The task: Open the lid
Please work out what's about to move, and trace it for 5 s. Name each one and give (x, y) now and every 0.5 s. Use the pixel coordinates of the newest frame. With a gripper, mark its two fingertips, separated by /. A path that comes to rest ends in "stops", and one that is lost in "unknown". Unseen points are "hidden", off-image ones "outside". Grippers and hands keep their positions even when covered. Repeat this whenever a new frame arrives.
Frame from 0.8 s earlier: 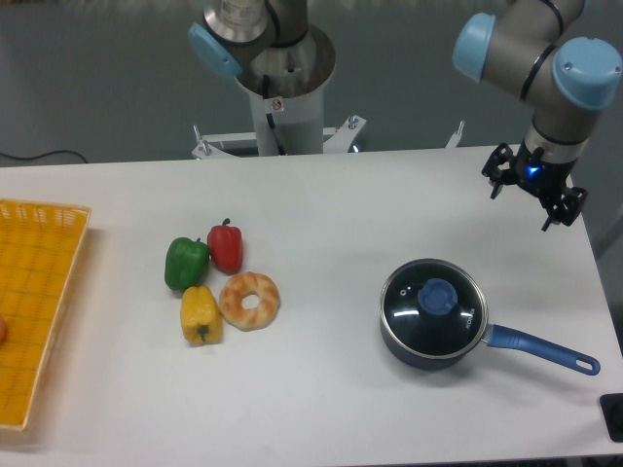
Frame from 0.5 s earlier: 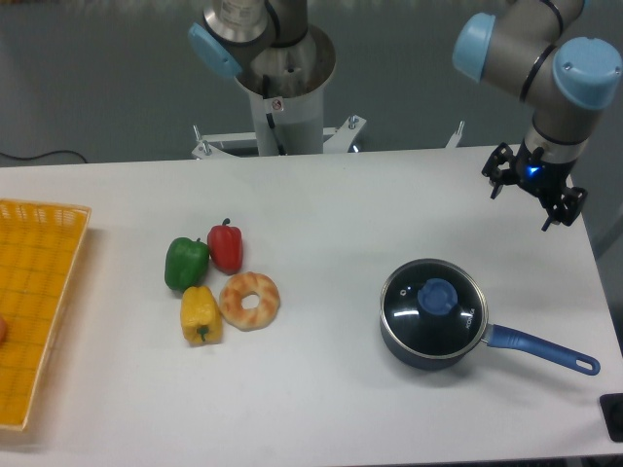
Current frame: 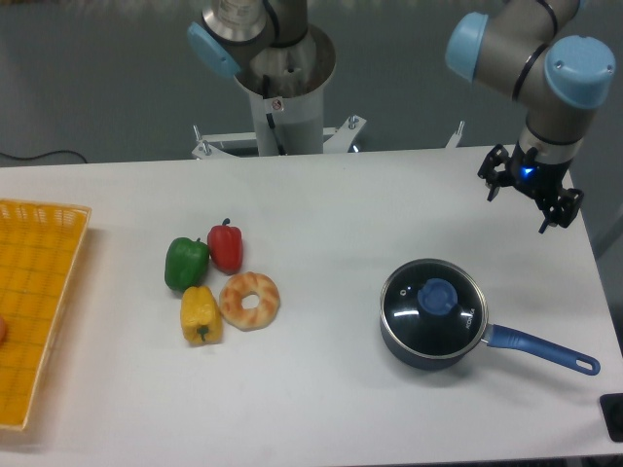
gripper: (537, 228)/(488, 200) (523, 248)/(469, 226) (504, 249)/(448, 235) (485, 249)/(429, 256) (470, 254)/(421, 276) (459, 268)/(416, 300) (459, 274)/(423, 312) (454, 280)/(421, 318) (455, 284)/(423, 323) (454, 287)/(423, 326) (450, 291)/(424, 326)

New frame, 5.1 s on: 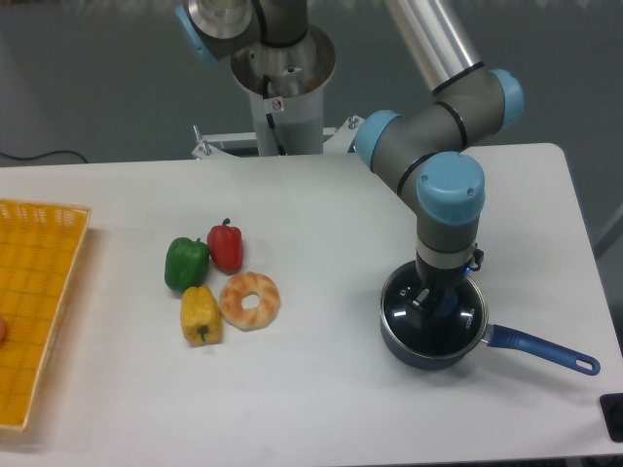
glass lid with blue knob: (434, 308) (434, 308) (434, 308) (434, 309) (433, 309) (434, 309) (435, 308) (437, 306) (436, 302) (432, 298) (426, 296)
gripper: (450, 291)/(424, 326) (450, 291)/(425, 325) (451, 289)/(426, 324) (449, 290)/(425, 322) (448, 291)/(426, 321) (447, 293)/(428, 319) (449, 293)/(432, 316) (452, 289)/(435, 312) (449, 286)/(433, 308) (445, 283)/(426, 303) (441, 284)/(419, 300)

